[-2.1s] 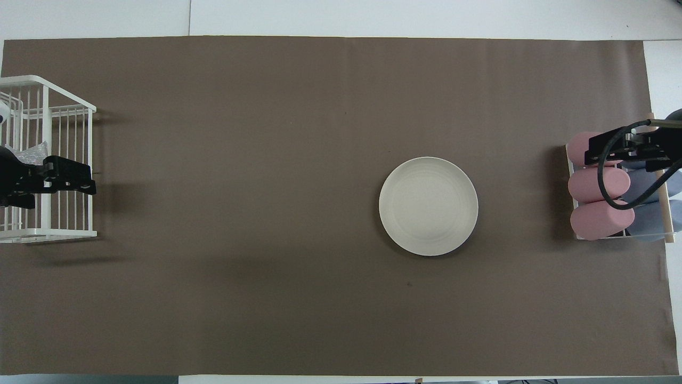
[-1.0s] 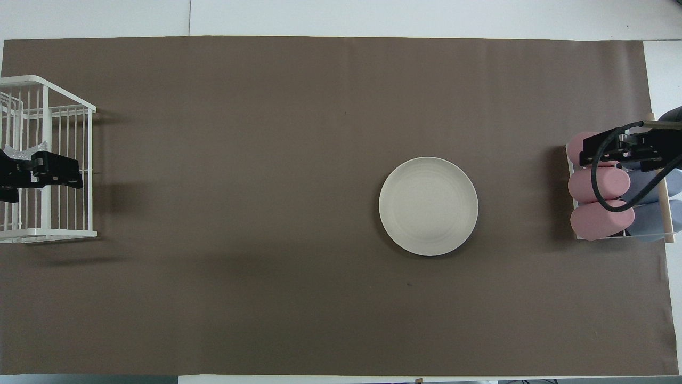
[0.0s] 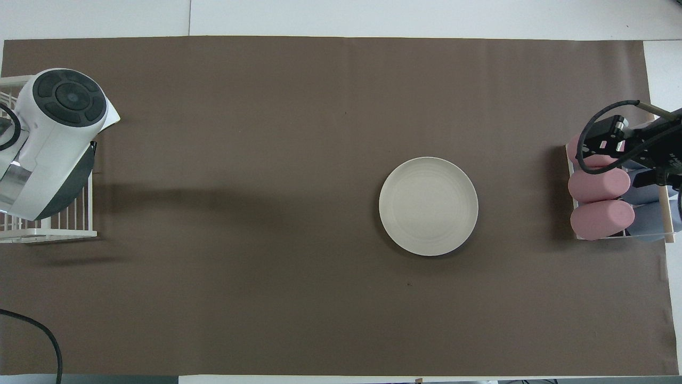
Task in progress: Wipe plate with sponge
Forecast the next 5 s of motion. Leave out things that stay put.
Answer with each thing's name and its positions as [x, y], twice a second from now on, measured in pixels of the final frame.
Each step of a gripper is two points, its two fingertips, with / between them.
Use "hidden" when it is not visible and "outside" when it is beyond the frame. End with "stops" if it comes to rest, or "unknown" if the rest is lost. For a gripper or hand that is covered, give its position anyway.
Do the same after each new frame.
silver mesh sponge: hidden hidden hidden hidden hidden [138, 169] [204, 173] [253, 187] [279, 203] [286, 210] [288, 213]
robot's left gripper: [63, 155]/[2, 142] [65, 157]/[7, 145] [50, 158]/[21, 154] [34, 156]/[30, 156] [50, 143]/[46, 143] [137, 146]/[134, 147] [188, 148]/[187, 150] [239, 166]/[239, 168] [259, 186]/[259, 187] [267, 193]/[267, 194] [270, 197]/[270, 198]
robot's right gripper: [635, 178]/[581, 154] [621, 191]/[582, 145] [569, 199]/[536, 149] [562, 201]/[533, 149] [542, 204]/[517, 151] [515, 215]/[492, 161] [466, 210]/[447, 155] [425, 208]/[409, 155] [378, 214]/[367, 160] [352, 228]/[340, 173] [322, 235]/[312, 180]

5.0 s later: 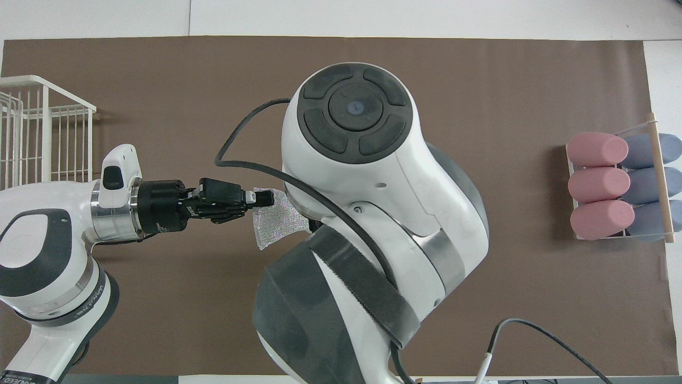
robot's right gripper: [320, 235]/[310, 179] [308, 237]/[299, 182] [305, 238]/[297, 183] [301, 242]/[295, 188] [301, 242]/[295, 188] [300, 242]/[296, 188] [300, 242]/[295, 188] [289, 253]/[287, 198] [296, 256]/[291, 202] [305, 244]/[298, 211] [307, 225]/[306, 218]

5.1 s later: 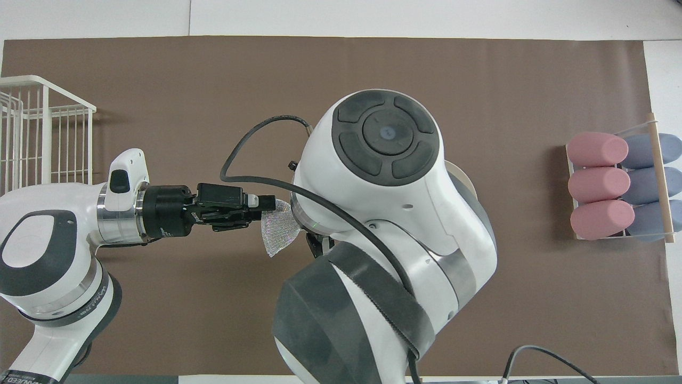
silver mesh sponge: [293, 221] [362, 209] [417, 219] [420, 214] [420, 211] [430, 210] [419, 214] [404, 218] [423, 211] [437, 207] [417, 212]
robot's left gripper: [273, 201]/[273, 210] [263, 195]/[266, 215] [261, 192]/[264, 213] [251, 188]/[242, 210] [221, 188]/[192, 205] [195, 193]/[158, 207] stops
robot's right gripper: [309, 223]/[308, 218] [375, 199]/[372, 195] [424, 204]/[420, 202] [428, 201]/[426, 198] [428, 205]/[426, 202] [440, 204]/[438, 200] [442, 204]/[441, 201] [408, 215]/[407, 212] [431, 205]/[430, 201] [456, 199]/[454, 196] [429, 208]/[428, 204]

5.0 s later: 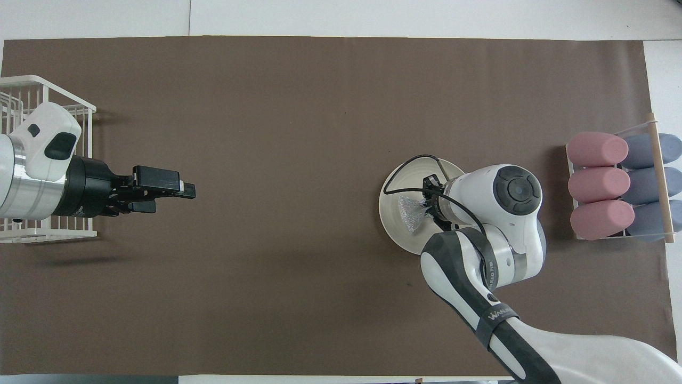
silver mesh sponge: [417, 212] [395, 222] [388, 210] [348, 218] [324, 229] [325, 228] [325, 228] [326, 228] [328, 228] [327, 227] [310, 223]
robot's left gripper: [190, 191]/[154, 205] [190, 191]/[154, 205] [191, 193]/[154, 207] [201, 195]/[167, 210] [237, 209]/[217, 220] [263, 210]/[253, 218] [300, 222]/[287, 229] [312, 226]/[305, 229] [313, 230]/[312, 230] [312, 229]/[311, 230] [291, 222]/[290, 222]
robot's right gripper: [427, 208]/[426, 205] [403, 219]/[402, 215] [400, 208]/[399, 204] [355, 222]/[355, 218] [338, 234]/[338, 228] [338, 232]/[338, 227] [338, 231]/[338, 226] [338, 231]/[338, 226] [339, 230]/[339, 225] [345, 241]/[344, 204] [417, 217]/[420, 161]

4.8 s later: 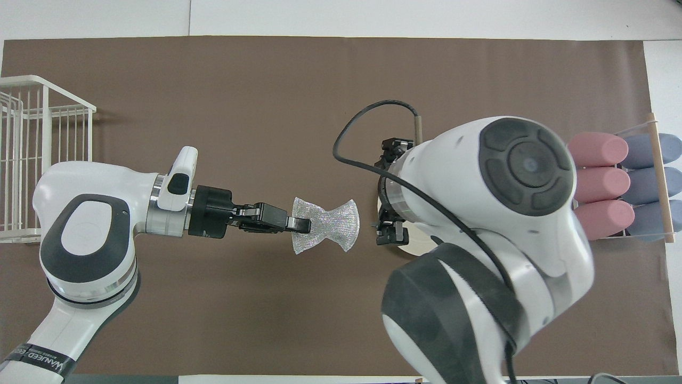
silver mesh sponge: [325, 225] hidden hidden hidden hidden hidden [56, 170] [46, 161] [35, 153] [24, 145] [21, 144]
robot's left gripper: [306, 224]/[305, 225] [265, 222]/[264, 222] [241, 225]/[239, 225] [193, 224]/[190, 224] [144, 226]/[142, 226] [87, 209]/[84, 208] [72, 172]/[70, 171] [36, 145]/[33, 144] [33, 142]/[30, 141] [40, 146]/[38, 145] [52, 148]/[28, 141]
robot's right gripper: [379, 221]/[382, 168] [479, 208]/[463, 152] [501, 209]/[476, 158] [501, 209]/[476, 158] [511, 210]/[480, 162] [511, 210]/[480, 162] [511, 210]/[480, 162] [520, 208]/[484, 164] [520, 208]/[484, 164] [526, 206]/[486, 165] [583, 191]/[534, 167]

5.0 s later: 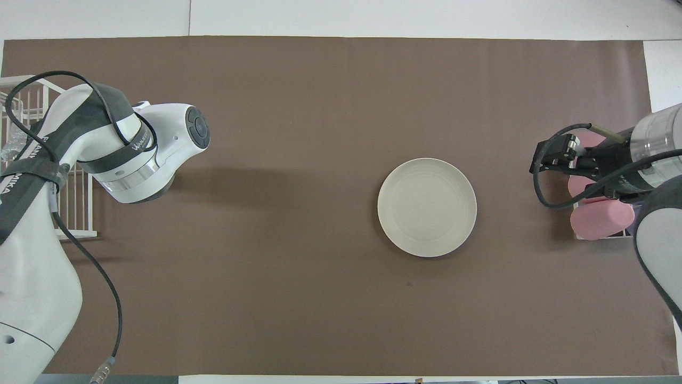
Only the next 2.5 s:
robot's left gripper: [53, 148]/[27, 140] [77, 150]/[28, 138] [94, 142]/[34, 139] [114, 134]/[58, 147] [103, 165]/[45, 177] [115, 168]/[59, 179]
robot's right gripper: [584, 190]/[534, 167] [608, 181]/[553, 173] [620, 203]/[563, 196] [665, 196]/[605, 191] [678, 189]/[614, 185] [681, 173]/[619, 169]

